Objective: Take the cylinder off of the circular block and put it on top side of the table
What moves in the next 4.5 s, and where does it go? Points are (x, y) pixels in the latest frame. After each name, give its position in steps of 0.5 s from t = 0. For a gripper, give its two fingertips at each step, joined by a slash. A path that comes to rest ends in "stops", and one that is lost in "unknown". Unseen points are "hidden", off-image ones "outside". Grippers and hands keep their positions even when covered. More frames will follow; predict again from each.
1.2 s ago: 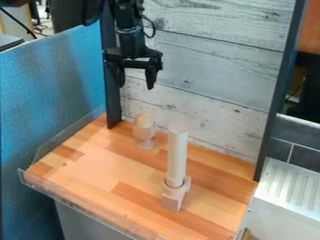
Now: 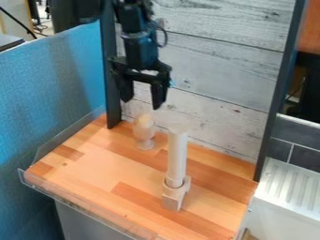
tall wooden cylinder: (177, 151) (177, 151) (177, 151) (177, 151) (175, 150) (176, 135) (178, 129) (182, 135) (184, 140) (184, 140)
black robot gripper: (126, 102)/(156, 109) (136, 109)/(167, 119) (146, 117)/(178, 129) (155, 124)/(186, 137) (161, 130)/(183, 141) (163, 116)/(184, 124) (165, 113)/(186, 119) (170, 121)/(189, 127) (173, 126)/(191, 132) (167, 124)/(192, 130)

